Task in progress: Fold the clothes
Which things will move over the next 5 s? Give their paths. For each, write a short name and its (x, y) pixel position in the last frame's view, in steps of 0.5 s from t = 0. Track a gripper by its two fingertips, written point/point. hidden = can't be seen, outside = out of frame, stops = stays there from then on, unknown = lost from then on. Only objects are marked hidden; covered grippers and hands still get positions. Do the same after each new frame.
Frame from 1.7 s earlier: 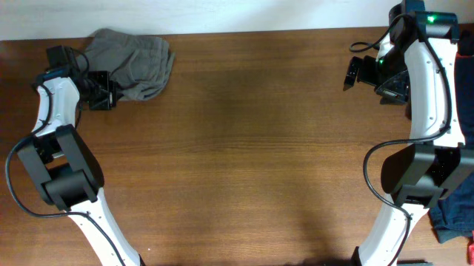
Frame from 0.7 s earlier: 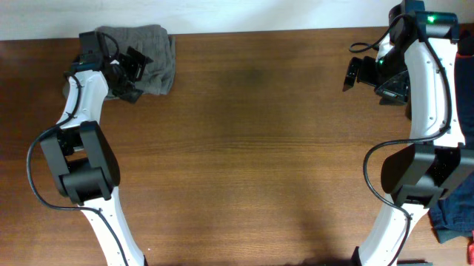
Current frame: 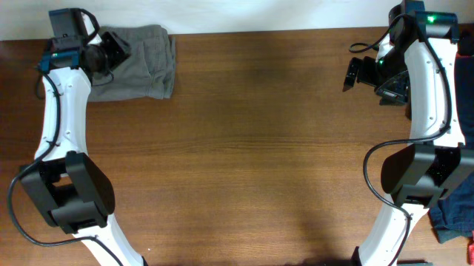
robot's left gripper: (118, 57)/(128, 48) (117, 77)/(117, 77) (125, 95)/(125, 95) (116, 72)/(116, 72) (86, 48)/(88, 48) (79, 77)/(82, 76) (76, 67)/(79, 66) (104, 29)/(109, 29) (108, 63)/(123, 61) (82, 27)/(120, 22) (66, 42)/(124, 41)

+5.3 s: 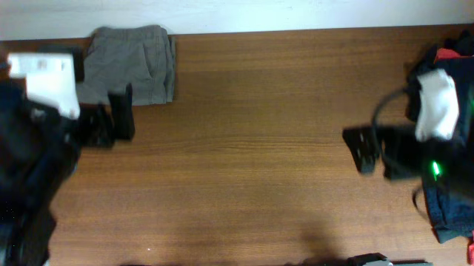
robot's left gripper: (70, 86)/(131, 90) (114, 156)/(164, 168) (139, 173)/(180, 186) stops
robot's right gripper: (343, 134)/(390, 131) (350, 202)/(396, 198) (365, 198)/(413, 201) (367, 196)/(415, 201) (367, 196)/(415, 201) (372, 196)/(420, 202) (350, 168)/(392, 168) (327, 162)/(367, 154) (332, 159)/(371, 154) (333, 161)/(371, 159) (334, 161)/(372, 159)

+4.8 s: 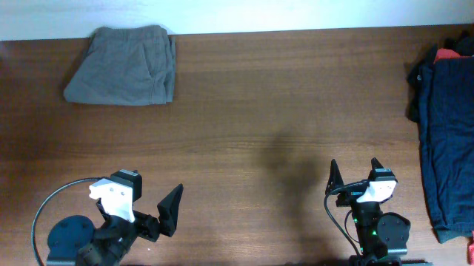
robot's left gripper: (139, 173)/(181, 186) (139, 173)/(181, 186) (139, 173)/(181, 186) (133, 183)/(175, 190) (135, 167)/(175, 173) (124, 167)/(164, 167) (117, 170)/(157, 167) (116, 165)/(157, 165) (121, 168)/(162, 170) stops

